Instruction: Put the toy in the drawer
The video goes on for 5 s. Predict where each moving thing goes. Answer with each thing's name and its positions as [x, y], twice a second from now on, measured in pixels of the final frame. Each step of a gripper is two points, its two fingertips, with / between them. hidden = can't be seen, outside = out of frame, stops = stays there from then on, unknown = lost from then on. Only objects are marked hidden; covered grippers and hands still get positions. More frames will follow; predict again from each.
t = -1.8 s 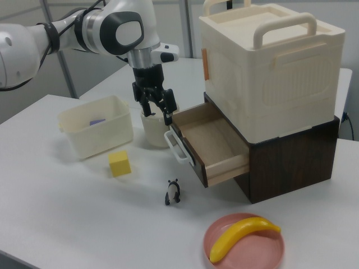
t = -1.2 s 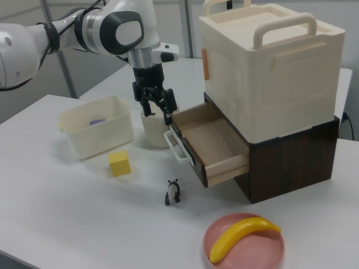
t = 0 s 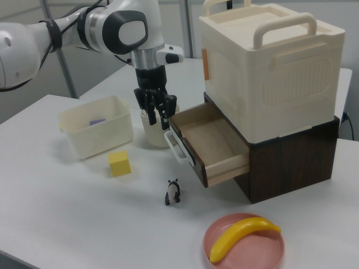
gripper: [166, 128]/[154, 124] [170, 150]/[154, 148] [175, 158]/[158, 159] [174, 170]/[159, 174] [175, 169]/[160, 174] [174, 166]/[159, 171] [173, 156]/[158, 162] [163, 161]/[148, 167] [164, 159]/[149, 164] [166, 156]/[151, 162] [163, 157]/[143, 165]

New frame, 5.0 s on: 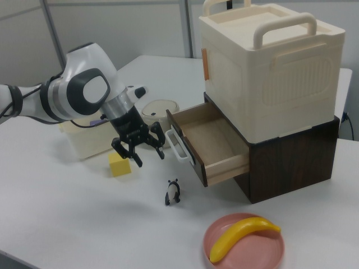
black and white panda toy: [173, 192] [175, 193] [176, 193] [178, 193] [180, 192] [182, 190] [184, 189] [184, 189] [183, 188] [181, 186] [179, 183]
gripper: [163, 157]/[143, 164] [165, 174]/[146, 181] [177, 190]/[159, 195] [183, 190]/[165, 195] [175, 170]/[158, 176] [176, 167]/[159, 176] [170, 174]/[156, 174] [173, 170]/[154, 166] [184, 179]/[163, 175] [191, 195]/[169, 191] [189, 195]/[180, 193]

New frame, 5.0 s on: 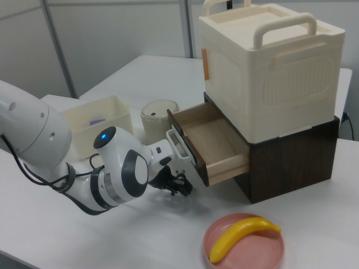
black and white panda toy: [179, 183] [167, 167] [171, 140] [174, 113] [189, 110] [214, 129] [226, 138] stops
gripper: [189, 194]/[181, 193] [178, 178]/[177, 178] [155, 151]/[155, 151] [173, 115]/[173, 115] [211, 125]/[211, 125] [224, 136]/[215, 130] [220, 128]/[202, 117] [197, 115]/[181, 104] [185, 113]/[170, 102] [173, 112]/[160, 99] [153, 115]/[144, 102]

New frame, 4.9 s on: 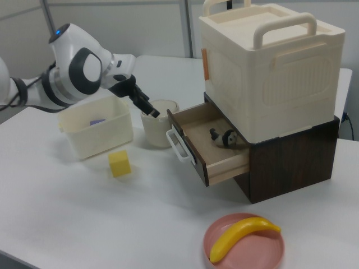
gripper: [156, 115]/[147, 101] [138, 119]/[129, 107] [137, 122]/[118, 116] [145, 121]/[121, 117] [143, 120]/[121, 113] [142, 120]/[121, 113] [142, 119]/[121, 112] [142, 118]/[121, 111] [140, 118]/[120, 111] [141, 119]/[120, 112] [142, 121]/[121, 114]

